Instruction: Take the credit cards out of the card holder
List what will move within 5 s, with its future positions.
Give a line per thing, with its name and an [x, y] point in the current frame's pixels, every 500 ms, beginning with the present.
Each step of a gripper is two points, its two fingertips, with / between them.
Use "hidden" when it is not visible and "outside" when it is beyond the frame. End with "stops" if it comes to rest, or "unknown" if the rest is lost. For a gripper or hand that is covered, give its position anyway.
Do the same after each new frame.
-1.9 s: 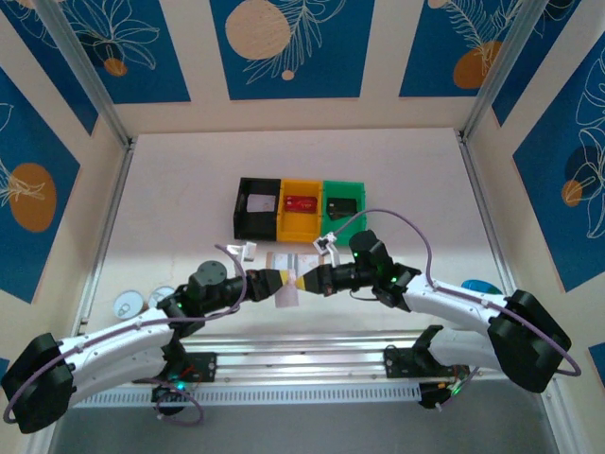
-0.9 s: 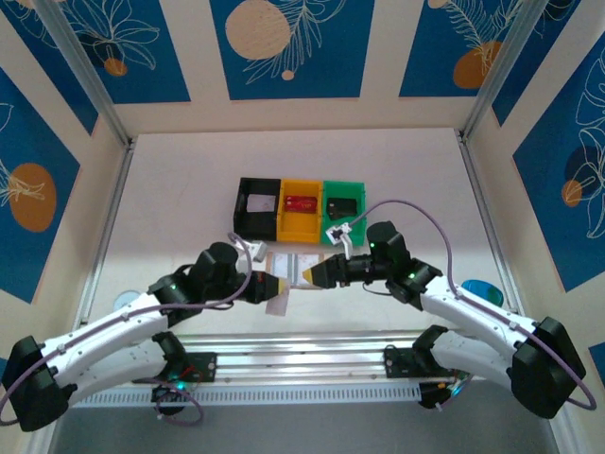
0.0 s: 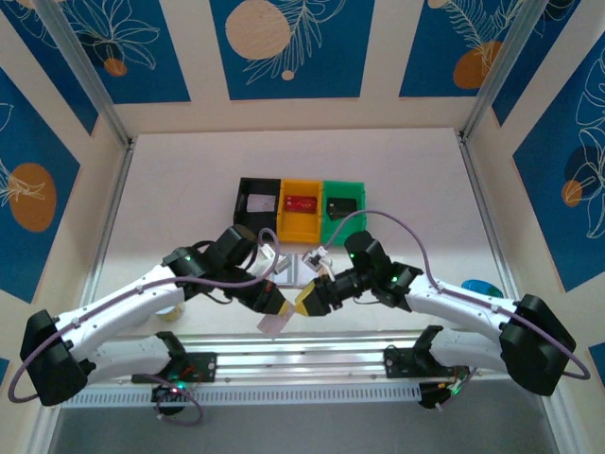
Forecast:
white patterned credit card: [276, 320] [277, 321] [275, 320] [276, 281] [277, 242] [270, 212] [260, 201] stops
robot's left gripper: [286, 310]/[286, 310] [289, 310]/[289, 310] [286, 309]/[291, 312] [270, 269]/[285, 282] [200, 212]/[238, 220] [167, 215]/[209, 213] stops
robot's right gripper: [295, 309]/[297, 302] [293, 311]/[293, 307] [292, 312]/[293, 312] [298, 295]/[298, 295] [301, 246]/[302, 246] [277, 217]/[278, 217] [266, 204]/[267, 205] [261, 197]/[261, 197] stops

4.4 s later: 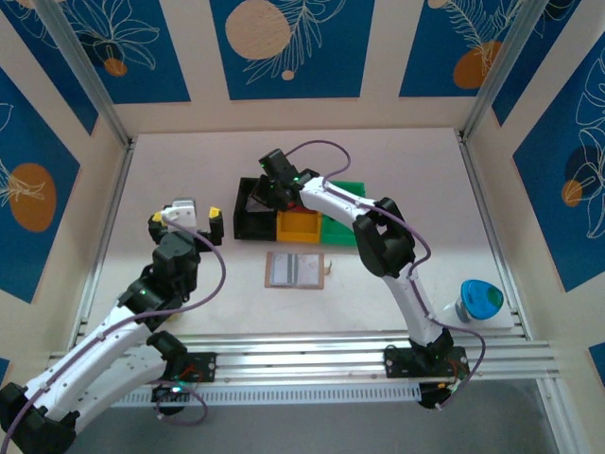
robot's left gripper: [168, 211]/[209, 209] [167, 211]/[209, 209] [168, 212]/[209, 210] [168, 212]/[209, 210] [177, 212]/[218, 213] [221, 221]/[255, 232] [235, 242]/[268, 251] [245, 269]/[278, 268] [259, 274]/[290, 267] [276, 267]/[303, 260] [289, 268]/[308, 262]
robot's right gripper: [259, 198]/[259, 198] [259, 199]/[261, 200] [257, 196]/[262, 199] [259, 192]/[264, 195] [261, 184]/[267, 186] [298, 224]/[303, 225] [298, 251]/[302, 251] [304, 260]/[307, 261] [314, 259]/[315, 260] [319, 262]/[320, 262] [320, 262]/[320, 262]

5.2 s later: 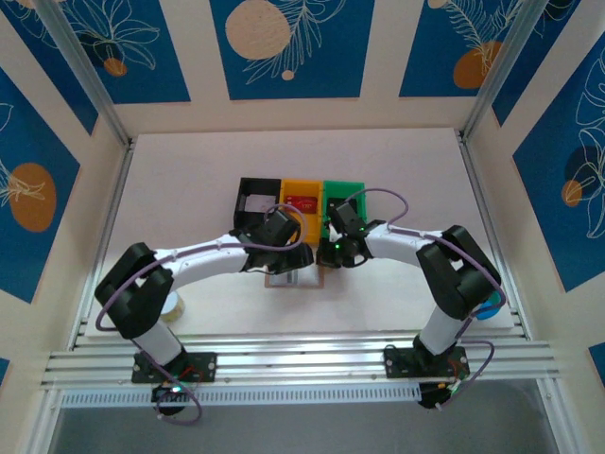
robot's left gripper: [295, 265]/[309, 261] [298, 269]/[310, 265] [297, 270]/[308, 267] [297, 272]/[305, 270] [296, 272]/[302, 270] stops

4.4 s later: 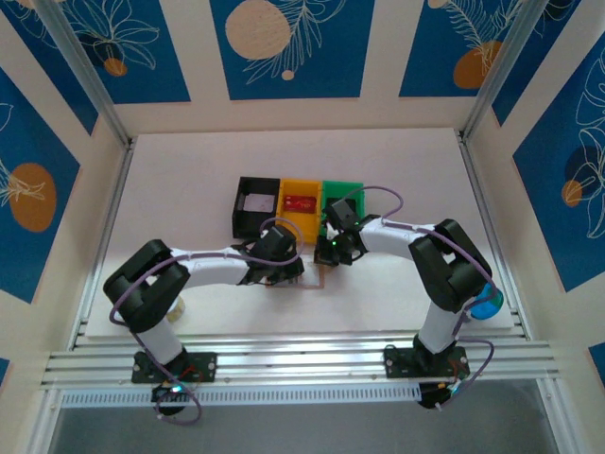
white patterned credit card: [307, 270] [306, 269] [306, 268] [305, 267] [303, 265] [302, 265] [301, 265] [300, 265] [299, 265] stops
robot's right gripper: [317, 262]/[318, 262] [317, 262]/[318, 262] [316, 261]/[317, 261] [316, 261]/[316, 262] [316, 262]/[316, 262] [314, 262]/[315, 262] [302, 259]/[302, 259] [301, 265]/[302, 265] [302, 263]/[303, 263] [305, 264]/[305, 264] [307, 266]/[308, 266]

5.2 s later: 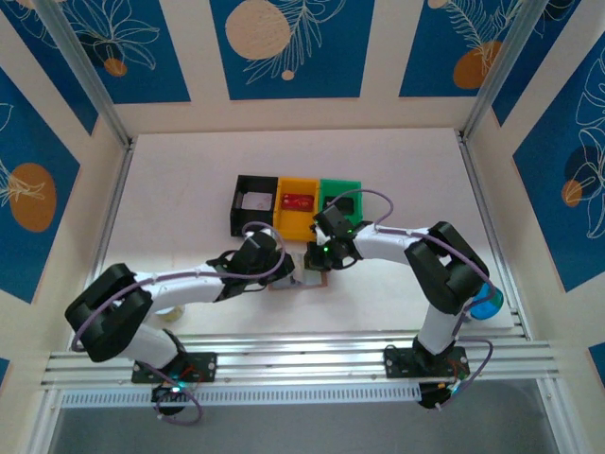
white patterned credit card: [294, 267] [287, 271] [280, 276] [273, 280] [275, 289] [271, 286] [272, 286] [274, 288] [273, 289] [271, 289] [278, 266]
robot's left gripper: [293, 264]/[293, 264] [291, 261]/[291, 261] [274, 265]/[274, 265] [268, 274]/[268, 274] [270, 281]/[270, 282] [267, 277]/[267, 277] [268, 277]/[268, 277] [269, 278]/[269, 278] [268, 279]/[268, 279] [266, 279]/[266, 279] [251, 266]/[264, 272]
robot's right gripper: [307, 266]/[308, 266] [307, 265]/[308, 265] [307, 256]/[309, 256] [297, 257]/[306, 255] [281, 275]/[287, 269] [279, 281]/[283, 275] [283, 277]/[287, 270] [284, 277]/[287, 271] [285, 279]/[285, 277] [285, 280]/[285, 280] [288, 272]/[288, 272]

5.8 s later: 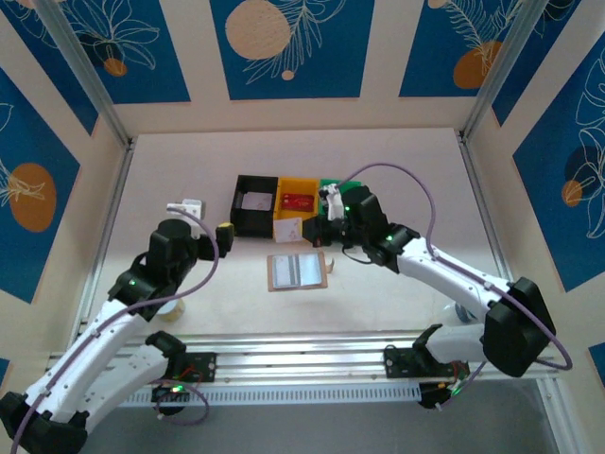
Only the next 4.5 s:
white patterned credit card: [289, 230] [270, 213] [255, 202] [255, 202] [255, 200] [255, 201] stops
robot's left gripper: [187, 221]/[224, 224] [167, 222]/[207, 221] [168, 223]/[208, 222] [169, 223]/[208, 222] [170, 222]/[209, 221] [170, 222]/[209, 221] [170, 222]/[209, 221] [170, 222]/[209, 221] [171, 222]/[211, 222] [182, 226]/[220, 229]
robot's right gripper: [300, 228]/[300, 228] [276, 209]/[276, 209] [258, 198]/[259, 198] [260, 196]/[260, 196] [256, 192]/[257, 192] [257, 195]/[258, 196] [257, 195]/[260, 196] [256, 191]/[261, 193] [256, 185]/[261, 187] [275, 191]/[280, 192]

